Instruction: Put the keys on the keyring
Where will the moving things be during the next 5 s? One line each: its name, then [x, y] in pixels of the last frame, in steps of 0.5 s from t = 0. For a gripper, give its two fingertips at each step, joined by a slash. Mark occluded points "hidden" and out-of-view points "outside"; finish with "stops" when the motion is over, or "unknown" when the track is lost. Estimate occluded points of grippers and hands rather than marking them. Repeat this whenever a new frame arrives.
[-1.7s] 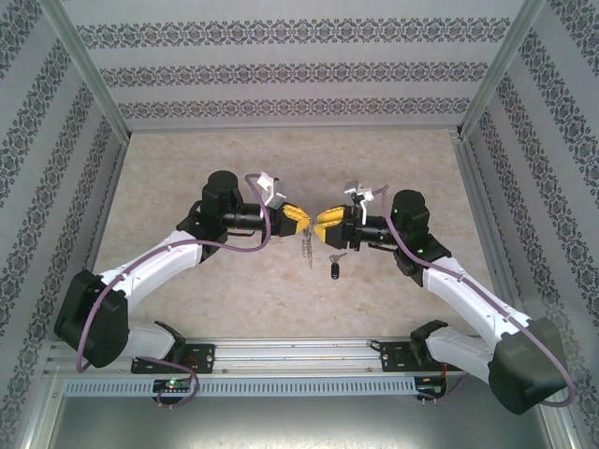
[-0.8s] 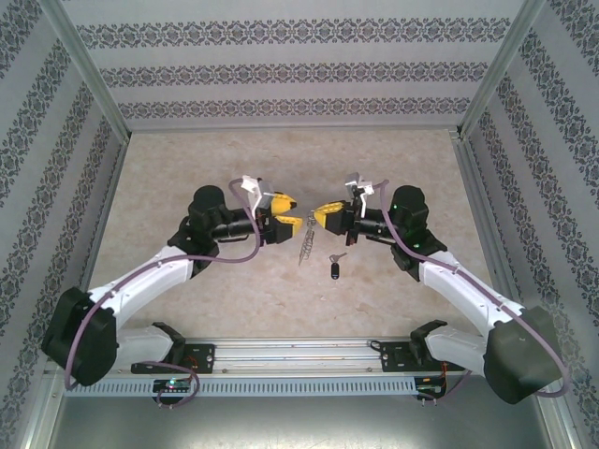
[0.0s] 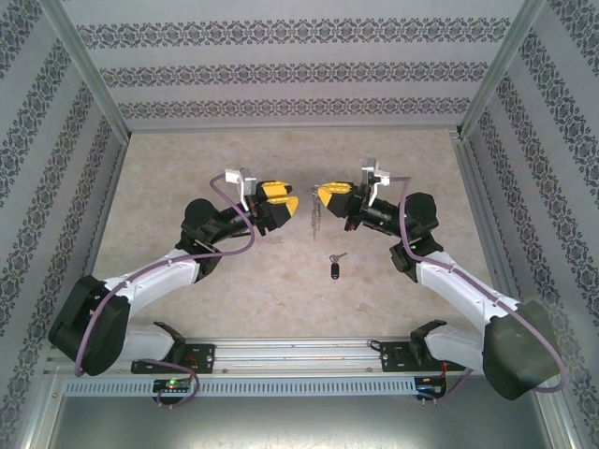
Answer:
metal keyring holder with rings: [316, 212] [308, 214] [302, 215] [299, 217] [298, 219] [300, 224] [302, 230] [302, 235] [296, 239] [291, 243] [288, 245]
robot's left gripper: [291, 188]/[297, 199] [292, 184]/[295, 194] [293, 185]/[296, 193] [296, 188]/[298, 193] [298, 191]/[299, 193] [299, 197]/[299, 197] [296, 213]/[296, 213] [292, 218]/[292, 218] [281, 225]/[282, 225] stops
robot's right gripper: [319, 190]/[320, 190] [309, 190]/[309, 190] [304, 191]/[304, 191] [303, 191]/[303, 190] [302, 191]/[302, 191] [320, 188]/[327, 179] [345, 212]/[356, 209] [349, 241]/[361, 243] [335, 251]/[346, 252] [335, 255]/[344, 255] [334, 256]/[341, 256]

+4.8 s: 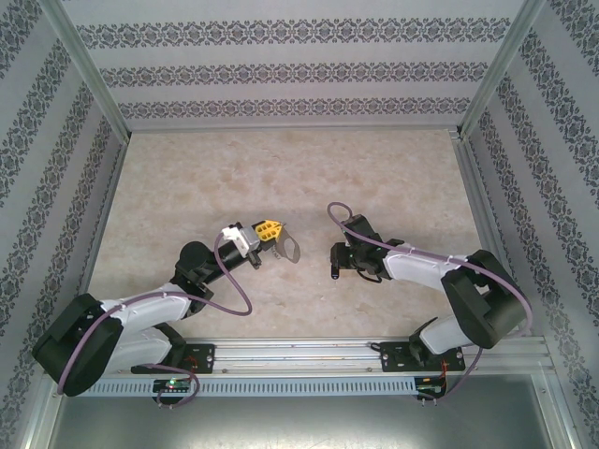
metal keyring holder with rings: [287, 245] [288, 244] [289, 243] [290, 243] [290, 243] [291, 243] [299, 246] [298, 249] [296, 250] stops
key with black tag: [336, 266] [336, 266] [336, 266] [335, 257] [334, 246] [333, 236] [329, 242] hidden hidden hidden [328, 266]
robot's left gripper: [281, 226]/[281, 226] [282, 227]/[282, 227] [283, 226]/[283, 226] [283, 225]/[283, 225] [284, 224]/[284, 224] [287, 224]/[287, 225] [296, 227]/[296, 227] [298, 228]/[298, 229] [291, 230]/[291, 230] stops
robot's right gripper: [335, 255]/[342, 256] [334, 256]/[339, 256] [334, 259]/[340, 259] [335, 259]/[339, 260] [336, 252]/[337, 252] [337, 229]/[337, 229] [333, 235]/[333, 235] [342, 243]/[342, 243] [337, 254]/[338, 253] [327, 257]/[328, 257] [324, 257]/[327, 256]

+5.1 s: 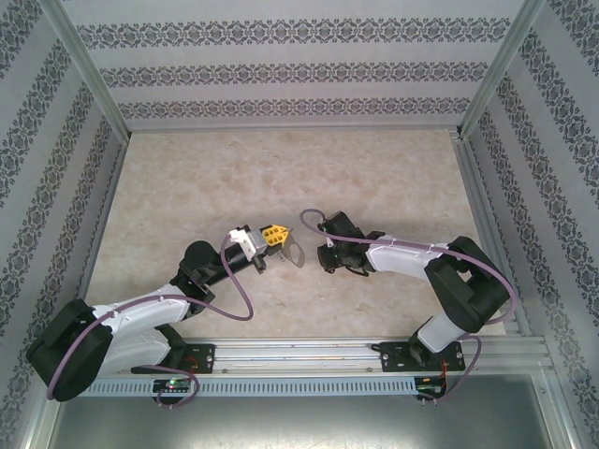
metal keyring holder with rings: [292, 250] [291, 250] [291, 251] [292, 251] [296, 253] [307, 257] [315, 260] stops
key with black tag: [328, 266] [325, 266] [322, 267] [324, 255] [327, 240] [324, 243] [322, 246] [321, 248] [323, 247] stops
robot's left gripper: [288, 231]/[288, 232] [288, 232]/[288, 232] [287, 232]/[287, 232] [288, 232]/[288, 232] [294, 233]/[294, 233] [309, 236]/[309, 237] [316, 242]/[316, 242] [319, 244]/[319, 244] [319, 241]/[319, 241] stops
robot's right gripper: [323, 257]/[327, 255] [320, 256]/[325, 255] [321, 257]/[322, 256] [323, 241]/[324, 241] [330, 235]/[331, 234] [330, 235]/[330, 235] [322, 239]/[323, 238] [320, 239]/[320, 239] [323, 240]/[324, 239] [318, 240]/[318, 239] [330, 235]/[331, 235]

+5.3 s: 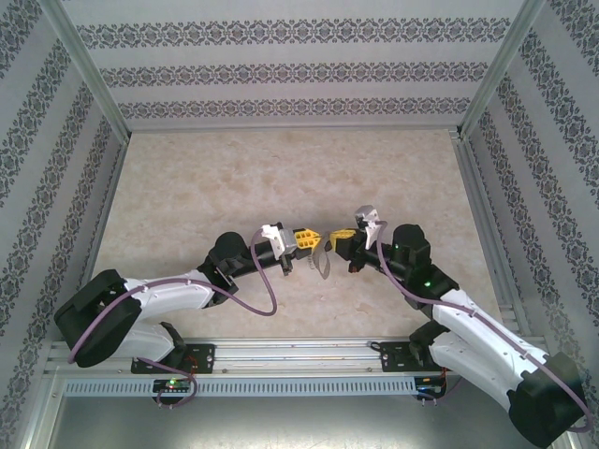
metal keyring holder with rings: [320, 259] [314, 257] [303, 259] [304, 259] [302, 261] [301, 263] [302, 261] [301, 262] [303, 264] [309, 262] [313, 260]
key with black tag: [328, 243] [332, 249] hidden [336, 262] [335, 262] [335, 262] [335, 262] [332, 249] [337, 232] [334, 238] [326, 242]
robot's left gripper: [320, 238]/[320, 238] [309, 241]/[309, 241] [301, 243]/[301, 243] [300, 244]/[300, 244] [300, 244]/[300, 244] [300, 244]/[300, 244] [300, 244]/[300, 244] [300, 244]/[300, 244] [301, 244]/[301, 244] [308, 242]/[308, 242] [314, 242]/[314, 242]
robot's right gripper: [331, 236]/[332, 236] [337, 244]/[337, 244] [334, 253]/[334, 253] [332, 253]/[334, 252] [330, 251]/[334, 250] [330, 250]/[333, 250] [330, 251]/[333, 251] [332, 231]/[332, 231] [336, 221]/[337, 221] [335, 229]/[335, 228] [325, 239]/[325, 238]

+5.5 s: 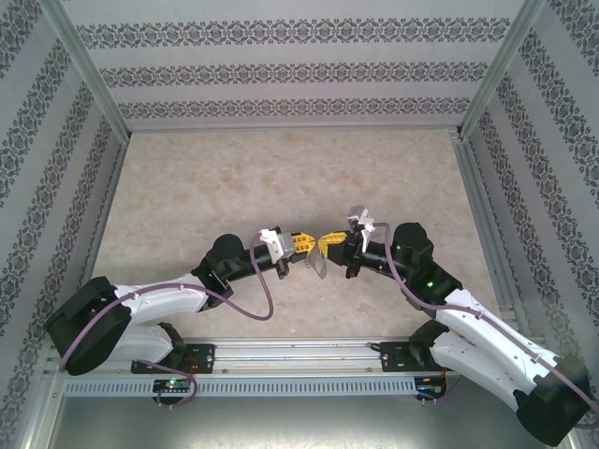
metal keyring holder with rings: [317, 259] [314, 261] [314, 261] [315, 258] [319, 256] [312, 249] [310, 244] [309, 240] [306, 235] [305, 226] [313, 221]
key with black tag: [319, 246] [319, 246] [323, 247] [323, 246] [324, 244] [315, 236] [315, 230] [314, 225] [313, 219] [314, 212] [314, 209]
robot's left gripper: [315, 242]/[315, 242] [315, 243]/[315, 243] [316, 242]/[316, 242] [317, 240]/[317, 240] [317, 236]/[317, 236] [308, 227]/[308, 227] [308, 218]/[308, 218] [310, 218]/[310, 218] [309, 211]/[309, 211] [309, 204]/[309, 204] [310, 201]/[310, 201]
robot's right gripper: [319, 242]/[319, 242] [319, 240]/[320, 239] [325, 237]/[325, 237] [323, 238]/[323, 238] [334, 232]/[342, 223] [334, 225]/[341, 218] [321, 229]/[327, 221] [317, 222]/[320, 217] [315, 220]/[316, 219] [319, 216]/[321, 214] [327, 205]/[332, 201]

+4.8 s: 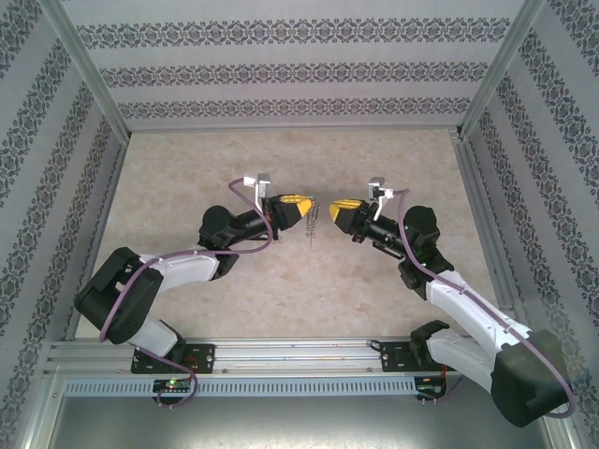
robot's right gripper: [330, 207]/[333, 205] [326, 201]/[331, 197] [320, 195]/[324, 194] [314, 196]/[315, 195] [313, 197]/[313, 197] [314, 200]/[314, 200] [311, 203]/[311, 203] [322, 204]/[326, 202] [315, 199]/[319, 197] [310, 200]/[312, 199] [312, 209]/[314, 207]

